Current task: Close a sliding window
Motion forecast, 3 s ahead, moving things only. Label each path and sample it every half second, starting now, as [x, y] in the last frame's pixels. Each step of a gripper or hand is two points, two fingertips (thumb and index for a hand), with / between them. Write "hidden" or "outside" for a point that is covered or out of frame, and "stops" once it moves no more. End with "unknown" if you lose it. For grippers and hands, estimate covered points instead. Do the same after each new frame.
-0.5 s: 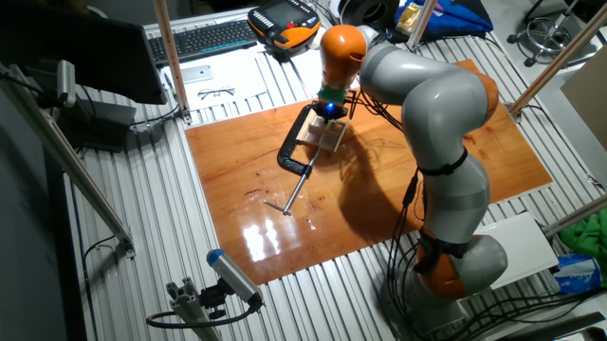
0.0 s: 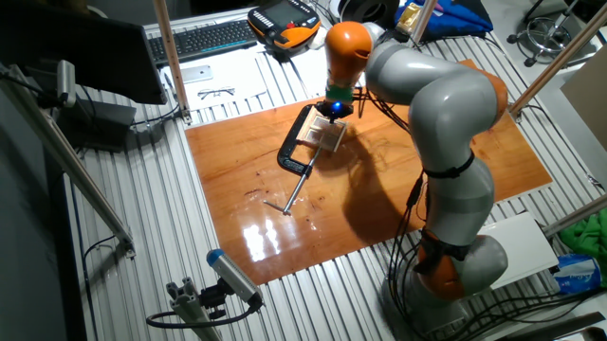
human hand: outside outside [226, 7]/[231, 9] [225, 7]/[231, 9] [225, 6]/[229, 9] [228, 5]/[226, 12] [235, 15]/[235, 27]
gripper: [330, 121]/[330, 121] [329, 119]/[329, 119] [334, 120]/[334, 120] [338, 122]/[338, 122] [340, 124]/[340, 124] stops

